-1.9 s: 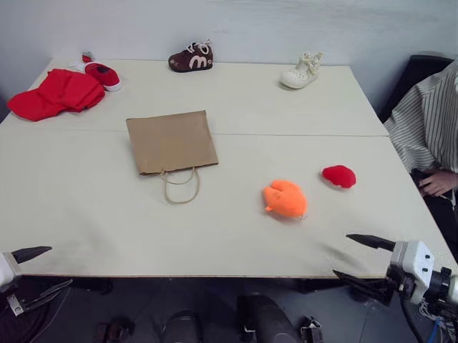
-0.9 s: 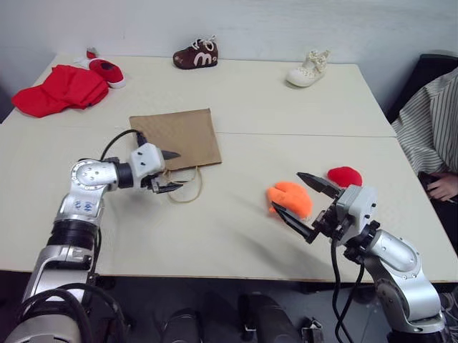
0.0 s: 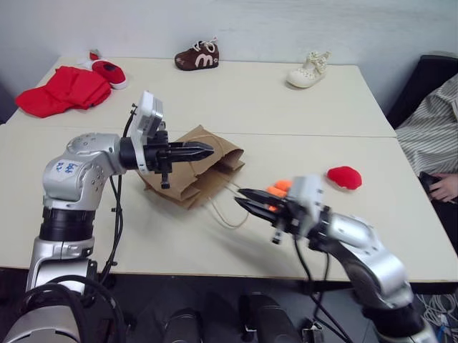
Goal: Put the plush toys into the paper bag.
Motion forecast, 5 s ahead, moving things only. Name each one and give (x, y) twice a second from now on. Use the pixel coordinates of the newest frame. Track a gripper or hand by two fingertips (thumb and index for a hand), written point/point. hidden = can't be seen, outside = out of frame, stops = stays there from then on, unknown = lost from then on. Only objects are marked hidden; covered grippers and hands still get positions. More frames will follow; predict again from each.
brown paper bag: (192, 168) (189, 172) (189, 177) (197, 175) (199, 176) (201, 177) (195, 178) (188, 180) (188, 181) (193, 182) (198, 183)
orange plush toy: (288, 199) (286, 198) (286, 199) (290, 200) (290, 200) (291, 199) (272, 189) (224, 181) (214, 181) (216, 183) (219, 185)
left gripper: (213, 149)/(213, 152) (189, 118)/(190, 121) (173, 100)/(174, 103) (200, 120)/(200, 123) (216, 134)/(216, 137) (220, 141)/(220, 144) (220, 140)/(220, 143) (227, 136)/(228, 139) (228, 133)/(229, 136) stops
right gripper: (238, 190)/(234, 198) (217, 194)/(215, 199) (200, 197)/(200, 200) (298, 199)/(280, 218) (317, 187)/(295, 212) (286, 187)/(280, 197) (263, 180)/(260, 188) (211, 172)/(209, 186) (229, 169)/(225, 185) (280, 168)/(273, 181) (330, 167)/(322, 178)
hand on the left: outside outside outside (457, 197)/(452, 204) (454, 185)/(445, 191) (449, 179)/(441, 188) (438, 175)/(429, 184) (437, 179)/(429, 189) (437, 178)/(430, 187) (440, 176)/(433, 185) (442, 175)/(436, 183)
hand on the right: (434, 176)/(429, 188) (431, 173)/(426, 186) (429, 172)/(425, 185) outside (451, 183)/(442, 193) (449, 184)/(439, 192) (440, 178)/(434, 189) (444, 183)/(437, 192) outside outside outside

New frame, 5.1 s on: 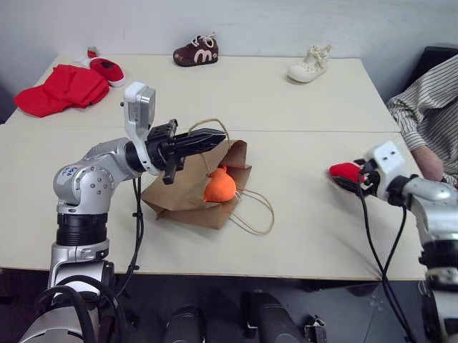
brown paper bag: (199, 184) (195, 187) (192, 190) (190, 189) (195, 189) (195, 190) (212, 180) (236, 172) (237, 172) (238, 172) (240, 171)
orange plush toy: (219, 186) (216, 190) (213, 194) (215, 192) (216, 190) (213, 191) (223, 179) (238, 169) (239, 174) (240, 174) (236, 172)
red plush toy: (346, 174) (288, 171) (217, 169) (217, 170) (215, 172) hidden hidden hidden hidden hidden hidden
left gripper: (225, 132)/(226, 135) (224, 137)/(225, 140) (225, 144)/(225, 147) (221, 149)/(222, 152) (213, 146)/(213, 149) (213, 142)/(214, 145) (207, 125)/(208, 128) (196, 123)/(199, 133) (170, 145)/(179, 176) (199, 170)/(214, 200) (214, 174)/(233, 192)
right gripper: (340, 166)/(331, 177) (278, 166)/(272, 175) (208, 163)/(203, 173) (213, 148)/(201, 180) (269, 190)/(259, 207) (249, 194)/(244, 201) (264, 161)/(261, 163) (285, 132)/(281, 135) (317, 149)/(307, 154) (247, 203)/(245, 206) (231, 204)/(229, 207)
hand on the left: (443, 174)/(437, 183) (441, 172)/(434, 181) (436, 170)/(428, 180) (432, 167)/(424, 177) (436, 170)/(428, 180) (433, 167)/(425, 177) (437, 164)/(429, 174) (437, 157)/(429, 169) outside (437, 170)/(429, 181) (439, 172)/(431, 182)

